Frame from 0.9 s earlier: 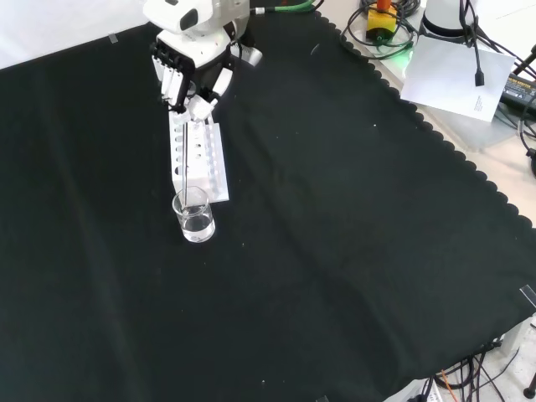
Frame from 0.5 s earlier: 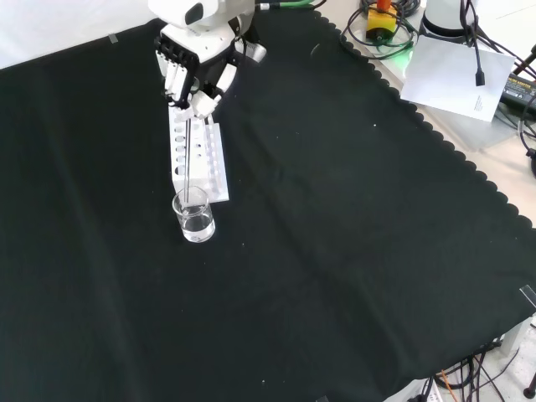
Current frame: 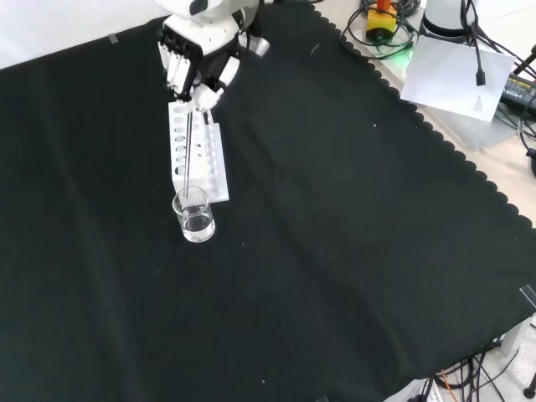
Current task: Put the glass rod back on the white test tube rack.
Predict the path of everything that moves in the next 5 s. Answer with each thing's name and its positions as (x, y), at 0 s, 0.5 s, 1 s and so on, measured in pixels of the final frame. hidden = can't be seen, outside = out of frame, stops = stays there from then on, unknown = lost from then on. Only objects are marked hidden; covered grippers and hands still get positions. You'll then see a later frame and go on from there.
glass rod: (188, 148) (189, 115) (198, 91) (203, 92) (203, 106) (201, 109) (199, 110) (197, 108) (197, 109) (201, 111) (202, 117)
robot's hand: (192, 99) (196, 58) (205, 34) (208, 37) (206, 53) (207, 65) (204, 61) (199, 61) (202, 66) (206, 60) (205, 67)

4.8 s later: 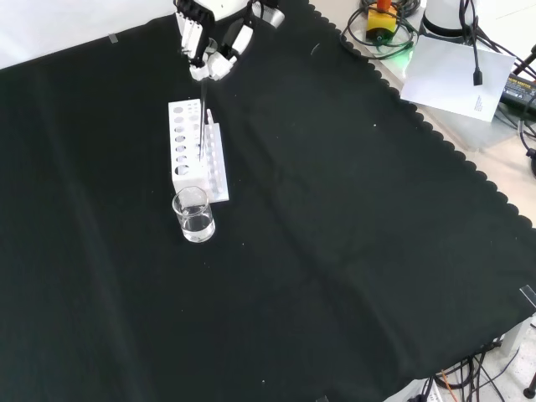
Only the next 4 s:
glass rod: (203, 116) (201, 118) (199, 123) (200, 134) (197, 141) (194, 146) stops
robot's hand: (207, 66) (202, 66) (203, 73) (206, 87) (197, 104) (192, 105) (188, 107) stops

